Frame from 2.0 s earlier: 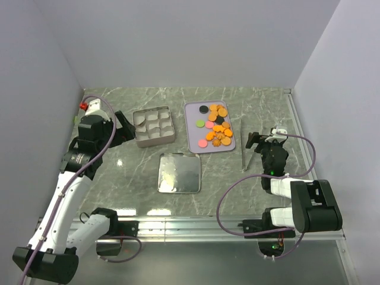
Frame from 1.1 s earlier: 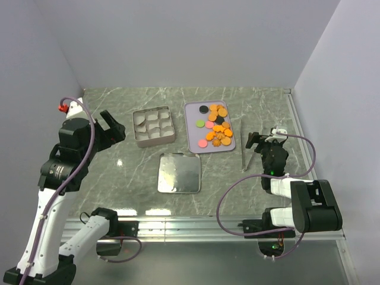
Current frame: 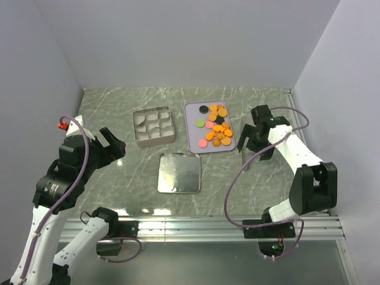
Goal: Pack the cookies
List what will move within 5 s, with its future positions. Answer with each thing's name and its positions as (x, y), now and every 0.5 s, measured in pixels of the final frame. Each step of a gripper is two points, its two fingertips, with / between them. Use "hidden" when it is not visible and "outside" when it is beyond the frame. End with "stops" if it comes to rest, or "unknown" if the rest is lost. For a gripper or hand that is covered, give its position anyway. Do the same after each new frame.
metal tongs: (249, 144) (249, 144) (249, 144) (250, 144) (252, 144) (253, 143) (259, 131) (248, 130) (223, 130) (201, 137) (191, 137)
robot's left gripper: (103, 153)/(124, 144) (103, 156)/(124, 147) (106, 156)/(126, 147) (115, 151)/(134, 142) (114, 156)/(132, 147) (109, 161)/(128, 152) (113, 160)/(131, 151) (115, 161)/(132, 152) (132, 153)/(148, 145) (166, 136)/(177, 121) (180, 139)/(191, 122)
robot's right gripper: (241, 151)/(259, 159) (237, 164)/(255, 171) (239, 156)/(255, 163) (241, 147)/(257, 153) (243, 149)/(257, 154) (246, 149)/(257, 153) (250, 140)/(261, 144) (242, 143)/(246, 144) (224, 133)/(227, 134) (200, 142)/(202, 142) (187, 138)/(190, 138)

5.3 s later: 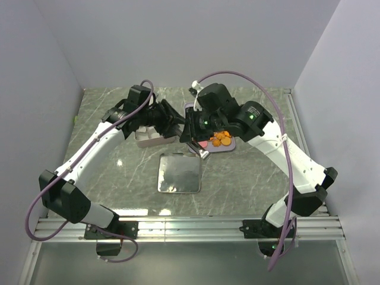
metal tongs: (186, 137) (184, 145) (180, 146) (181, 147) (202, 131) (209, 131) (214, 135) (211, 138) (213, 141) (214, 143) (207, 131)
orange fish-shaped cookie: (210, 136) (210, 136) hidden hidden hidden hidden hidden hidden hidden hidden (195, 113)
robot's left gripper: (183, 133)/(189, 124) (182, 130)/(186, 124) (176, 126)/(179, 120) (174, 127)/(179, 118) (147, 135)/(160, 119) (120, 162)/(135, 147) stops
robot's right gripper: (181, 140)/(184, 139) (175, 145)/(185, 144) (170, 151)/(178, 151) (168, 153)/(170, 153) (193, 140)/(196, 140) (211, 141)/(219, 141) (211, 150)/(221, 150) (209, 153)/(219, 154) (210, 153)/(220, 153) (210, 157)/(218, 158) (206, 146)/(212, 146)

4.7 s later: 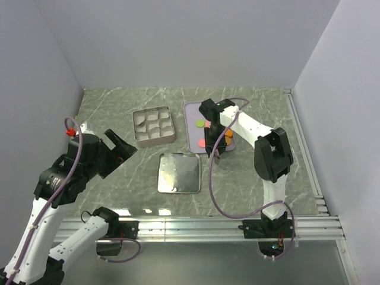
metal tongs: (214, 144) (201, 123) (177, 120) (169, 114) (170, 114) (175, 112) (197, 126) (210, 142) (209, 150) (209, 152) (209, 154)
orange fish-shaped cookie: hidden (195, 113) (169, 111) (162, 105) (161, 112) stops
robot's left gripper: (118, 163)/(135, 149) (115, 163)/(132, 148) (109, 162)/(126, 148) (105, 164)/(122, 149) (103, 164)/(121, 149) (102, 165)/(120, 149) (105, 169)/(123, 154) (111, 170)/(128, 156) (111, 172)/(126, 158) (109, 173)/(125, 158) (108, 173)/(124, 158)
robot's right gripper: (210, 157)/(217, 157) (198, 134)/(204, 135) (173, 131)/(179, 132) (164, 123)/(169, 126) (165, 124)/(171, 127) (167, 121)/(174, 124) (193, 127)/(201, 129) (210, 157)/(220, 157) (208, 163)/(218, 162) (206, 163)/(216, 161) (207, 164)/(215, 163)

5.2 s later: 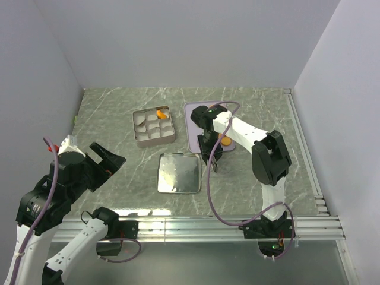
metal tongs: (209, 154) (197, 136) (179, 121) (158, 116) (150, 118) (149, 119) (150, 120) (150, 117) (147, 114) (147, 122) (152, 128)
pink round cookie: hidden hidden (167, 110) (145, 105) (139, 108) (137, 109) (135, 111) (135, 111) (135, 111) (136, 113) (140, 120)
robot's left gripper: (108, 173)/(124, 158) (108, 173)/(124, 158) (111, 169)/(127, 154) (117, 160)/(134, 146) (116, 152)/(132, 138) (117, 152)/(133, 138) (116, 152)/(132, 138) (115, 153)/(130, 139) (113, 154)/(129, 140) stops
robot's right gripper: (207, 164)/(214, 163) (198, 144)/(205, 144) (174, 132)/(180, 133) (150, 124)/(155, 126) (145, 128)/(150, 132) (142, 128)/(148, 132) (143, 129)/(150, 133) (145, 124)/(151, 128) (139, 122)/(145, 126) (140, 130)/(145, 134) (146, 139)/(151, 142)

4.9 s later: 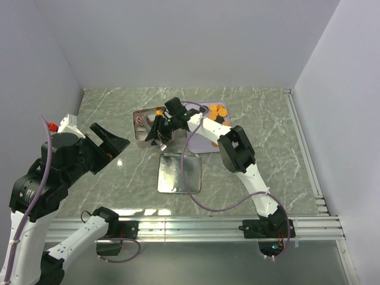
metal tongs: (152, 131) (167, 123) (207, 118) (228, 131) (231, 137) (226, 138) (223, 141) (212, 129) (197, 117) (185, 115) (196, 118)
robot's left gripper: (112, 155)/(128, 141) (112, 155)/(127, 141) (114, 158)/(130, 144) (124, 155)/(140, 143) (125, 156)/(140, 144) (124, 156)/(139, 144) (122, 156)/(138, 144) (120, 155)/(136, 142) (115, 149)/(132, 136) (110, 150)/(128, 137) (111, 152)/(129, 139)
robot's right gripper: (146, 141)/(151, 144) (146, 127)/(151, 131) (198, 123)/(205, 126) (222, 147)/(231, 148) (224, 154)/(234, 155) (220, 151)/(230, 152) (220, 154)/(227, 154) (216, 145)/(223, 146) (182, 124)/(186, 125) (177, 125)/(181, 126) (196, 130)/(205, 131)

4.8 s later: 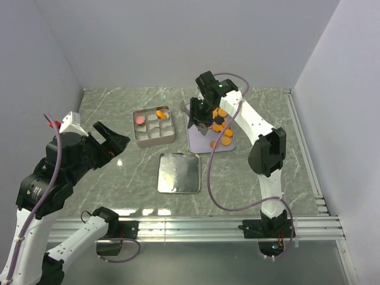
metal tongs: (194, 117) (199, 120) (199, 121) (199, 122) (199, 119) (192, 107) (168, 116) (157, 120) (157, 119) (160, 116) (194, 108)
orange swirl cookie: hidden (194, 109) hidden hidden hidden (188, 93) (165, 105) (151, 113) (146, 117) (151, 117) (152, 118)
robot's left gripper: (110, 151)/(128, 138) (114, 155)/(131, 142) (115, 159)/(132, 146) (113, 157)/(131, 143) (113, 153)/(131, 141) (107, 158)/(124, 144) (101, 165)/(111, 149) (94, 172)/(101, 155) (93, 172)/(100, 155) (91, 172)/(99, 155) (100, 165)/(110, 151)
robot's right gripper: (189, 128)/(198, 130) (197, 133)/(206, 134) (194, 132)/(203, 132) (196, 133)/(202, 134) (197, 132)/(203, 133) (186, 118)/(192, 120) (150, 131)/(155, 133) (154, 128)/(159, 131) (152, 128)/(159, 131) (152, 126)/(159, 130) (187, 115)/(194, 118)

